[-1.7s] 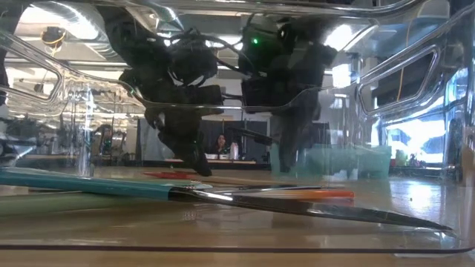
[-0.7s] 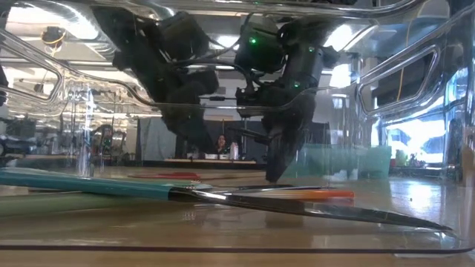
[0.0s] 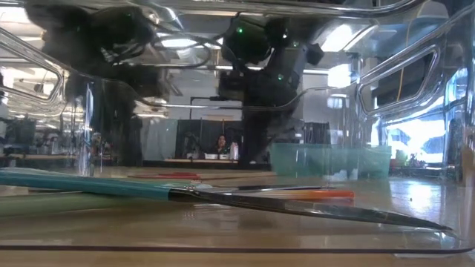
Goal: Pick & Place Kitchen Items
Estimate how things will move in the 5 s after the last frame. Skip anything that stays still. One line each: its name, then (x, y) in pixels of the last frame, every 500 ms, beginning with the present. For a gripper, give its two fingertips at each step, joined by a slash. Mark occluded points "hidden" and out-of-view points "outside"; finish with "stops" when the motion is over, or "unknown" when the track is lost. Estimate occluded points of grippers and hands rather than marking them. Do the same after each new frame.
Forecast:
red spatula with wooden handle: (200, 176) (200, 176) (202, 176) (208, 176) (213, 175) (217, 177) (213, 177) (210, 176) (207, 175) (203, 172) (206, 165)
knife with teal handle: (221, 199) (221, 199) (221, 199) (221, 199) (221, 199) (230, 205) stops
robot's left gripper: (143, 165)/(140, 162) (148, 168)/(150, 167) (150, 179)/(152, 178) (158, 177)/(161, 174) (160, 184)/(164, 180) (159, 185)/(163, 180) (159, 185)/(163, 180) (159, 184)/(164, 179) (157, 185)/(162, 179) stops
robot's right gripper: (240, 164)/(241, 166) (214, 164)/(210, 157) (206, 183)/(202, 171) (194, 176)/(191, 164) (189, 169)/(190, 158) (194, 171)/(190, 158) (183, 173)/(181, 159) (178, 176)/(177, 160) (185, 173)/(186, 157) (184, 170)/(186, 156) (187, 163)/(188, 162)

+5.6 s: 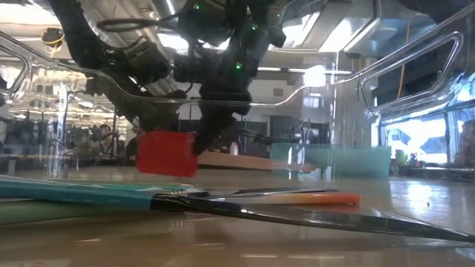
red spatula with wooden handle: (218, 158) (227, 161) (228, 161) (233, 162) (233, 162) (233, 162) (234, 162) (239, 162) (239, 162) (239, 157) (244, 136)
robot's left gripper: (182, 159)/(188, 153) (173, 156)/(171, 138) (183, 159)/(181, 151) (186, 132)/(184, 119) (184, 148)/(182, 139) (199, 162)/(199, 154) (187, 172)/(189, 167) (184, 174)/(186, 171) (185, 173)/(186, 171) (183, 173)/(183, 172) (197, 162)/(198, 161)
robot's right gripper: (195, 149)/(195, 149) (204, 154)/(204, 153) (206, 155)/(206, 155) (210, 157)/(211, 156) (208, 156)/(208, 156) (210, 158)/(210, 158) (210, 159)/(210, 159) (210, 160)/(210, 159) (210, 160)/(211, 160) (221, 157)/(224, 155) (240, 88)/(245, 90)

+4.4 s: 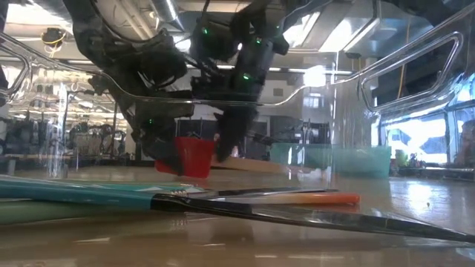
red spatula with wooden handle: (238, 162) (243, 141) (249, 119) (250, 61) (245, 26) (240, 4) hidden hidden (245, 1) (249, 3) (270, 33)
robot's left gripper: (183, 172)/(183, 172) (188, 169)/(188, 168) (227, 130)/(228, 129) (245, 69)/(245, 68) (238, 39)/(238, 38) (248, 3)/(248, 2) outside outside outside outside (265, 22)/outside
robot's right gripper: (216, 159)/(218, 158) (234, 102)/(240, 102) (262, 34)/(264, 38) outside outside outside outside outside outside outside (272, 8)/(273, 9)

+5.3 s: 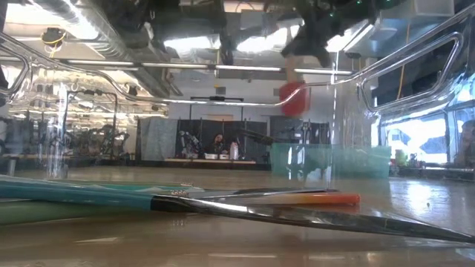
red spatula with wooden handle: (293, 76) (309, 98) (325, 121) (328, 127) (325, 141) (322, 146) stops
robot's left gripper: (264, 29)/outside (262, 40)/(262, 10) (263, 46)/(264, 17) (263, 45)/(264, 16) (263, 52)/(265, 23) (263, 59)/(266, 30) (258, 33)/(256, 5) (258, 10)/outside outside (267, 2)/outside (268, 16)/outside
robot's right gripper: (280, 48)/(280, 49) (306, 90)/(306, 90) (299, 111)/(299, 111) (304, 117)/(304, 117) (305, 137)/(304, 137) (303, 137)/(301, 137) (293, 93)/(293, 94) outside/(282, 6) outside outside/(336, 4) (380, 26)/(375, 39)

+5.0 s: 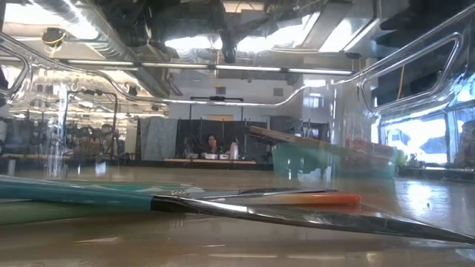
robot's left gripper: (268, 16)/outside (268, 18)/outside (266, 27)/outside (266, 21)/outside (265, 22)/outside (256, 18)/outside (207, 2)/outside (160, 3)/outside outside outside (119, 7)/outside
robot's right gripper: (380, 26)/(375, 39) (385, 65)/(381, 77) (379, 59)/(374, 70) (375, 62)/(370, 72) (369, 69)/(366, 78) (366, 71)/(364, 81) (364, 78)/(366, 88) stops

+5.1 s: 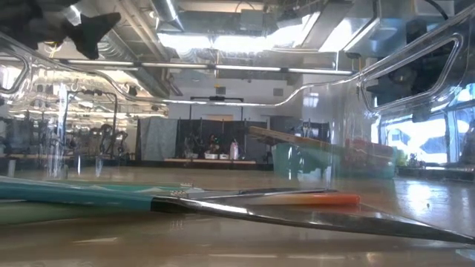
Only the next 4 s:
robot's left gripper: (121, 15)/outside (118, 12)/outside (125, 61)/(108, 41) (128, 77)/(115, 58) stops

